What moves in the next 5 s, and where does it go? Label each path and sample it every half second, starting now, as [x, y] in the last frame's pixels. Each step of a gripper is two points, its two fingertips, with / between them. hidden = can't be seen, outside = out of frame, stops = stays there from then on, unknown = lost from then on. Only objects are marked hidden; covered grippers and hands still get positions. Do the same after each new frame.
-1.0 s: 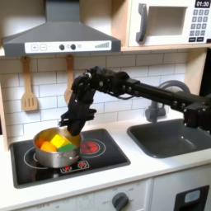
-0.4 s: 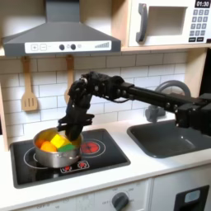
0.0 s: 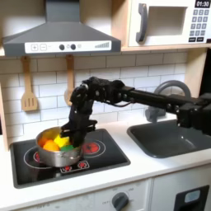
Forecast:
silver metal pot: [60, 147] [71, 145] [79, 144] [86, 144] [92, 145] [100, 146] [107, 147] [111, 148] stops
orange toy fruit: [51, 148] [62, 145] [70, 143] [76, 143] [82, 144] [91, 145] [97, 146] [101, 147] stops
yellow and green sponge: [64, 143] [75, 142] [84, 141] [90, 141] [97, 141] [105, 143] [111, 144] [115, 145] stops
gripper: [75, 143]/[75, 143] [84, 143]/[84, 143] [92, 142]/[92, 142] [100, 141]/[100, 141] [106, 141]/[106, 141] [116, 142]/[116, 142] [124, 143]/[124, 143] [126, 144]/[127, 143] [116, 135]/[126, 132] [101, 129]/[117, 125] [88, 131]/[104, 126]

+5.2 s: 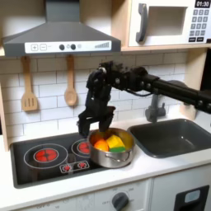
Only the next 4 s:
silver metal pot: [111, 148] [111, 148] [111, 148] [110, 145] [100, 142] [89, 139] [82, 141] [77, 143] [75, 144]
orange toy fruit: [101, 147] [101, 147] [101, 148] [101, 145] [91, 141] [79, 138] [73, 141] [69, 144] [67, 146]
yellow and green sponge: [115, 145] [115, 145] [115, 145] [114, 142] [104, 139] [93, 136] [86, 138] [82, 140] [80, 141]
gripper: [85, 134]/[101, 129] [84, 143]/[99, 137] [85, 149]/[97, 145] [90, 151]/[92, 150] [80, 144]/[81, 144] [69, 144]/[69, 143] [61, 149]/[61, 148] [57, 152]/[57, 152] [54, 149]/[60, 145]

